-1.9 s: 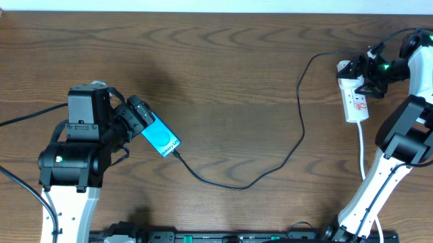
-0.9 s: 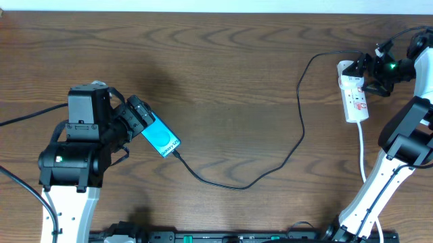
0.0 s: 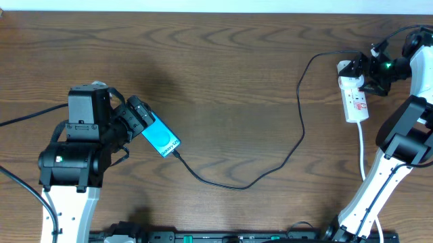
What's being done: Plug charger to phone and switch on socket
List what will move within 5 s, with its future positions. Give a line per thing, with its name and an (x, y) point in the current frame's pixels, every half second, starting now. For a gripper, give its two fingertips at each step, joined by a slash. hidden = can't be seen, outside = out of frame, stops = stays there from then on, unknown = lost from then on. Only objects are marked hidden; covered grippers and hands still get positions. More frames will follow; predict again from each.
robot's right gripper: (340, 75)/(359, 89) (340, 75)/(359, 89) (341, 76)/(361, 90) (341, 76)/(360, 90) (338, 76)/(359, 90) (338, 76)/(359, 89) (336, 76)/(357, 89) (336, 76)/(357, 89) (345, 74)/(364, 90) (381, 57)/(410, 71) (381, 59)/(413, 74)

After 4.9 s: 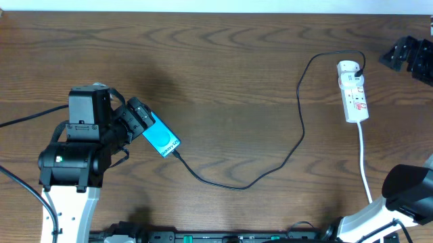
robot's left gripper: (120, 129)/(147, 109) (120, 129)/(147, 109) (120, 129)/(147, 109) (102, 156)/(131, 136) (105, 141)/(127, 129) (106, 145)/(125, 132) (109, 156)/(128, 140) stops
robot's right gripper: (381, 59)/(413, 74) (381, 59)/(413, 74) (381, 59)/(413, 74) (381, 59)/(413, 74) (381, 59)/(413, 74) (381, 59)/(413, 74) (381, 59)/(413, 74) (381, 59)/(413, 74) (381, 59)/(413, 74) (386, 41)/(427, 48) (350, 54)/(402, 42)

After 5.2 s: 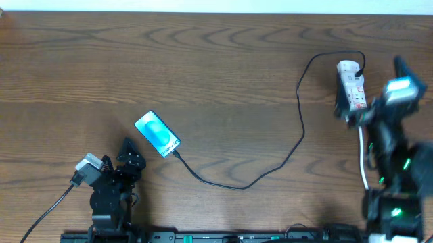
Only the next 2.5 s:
robot's right gripper: (337, 78)/(390, 65) (309, 130)/(351, 121) (305, 143)/(340, 139) stops

